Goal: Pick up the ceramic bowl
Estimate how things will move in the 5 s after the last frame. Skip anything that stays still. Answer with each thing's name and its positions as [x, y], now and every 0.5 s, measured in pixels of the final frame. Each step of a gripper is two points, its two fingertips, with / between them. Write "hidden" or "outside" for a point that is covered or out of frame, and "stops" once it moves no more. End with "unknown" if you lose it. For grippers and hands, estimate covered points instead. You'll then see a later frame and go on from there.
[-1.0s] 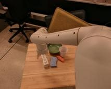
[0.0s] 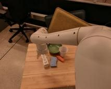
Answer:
robot's right gripper: [38, 59]/[49, 58] [38, 59]/[49, 58] [38, 59]/[49, 57] [41, 47]/[52, 44] [44, 39]/[53, 35] [52, 41]/[61, 37] [58, 40]/[66, 37] [58, 41]/[66, 37] [61, 42]/[69, 38] [61, 42]/[68, 40] [60, 43]/[66, 41]

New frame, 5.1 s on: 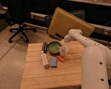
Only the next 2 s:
green ceramic bowl: [55, 48] [55, 48] [54, 48] [53, 48] [55, 45]
robot's right gripper: [60, 44]/[66, 41] [58, 45]/[64, 43] [56, 46]/[61, 44] [55, 45]/[57, 44] [60, 40]/[60, 40]

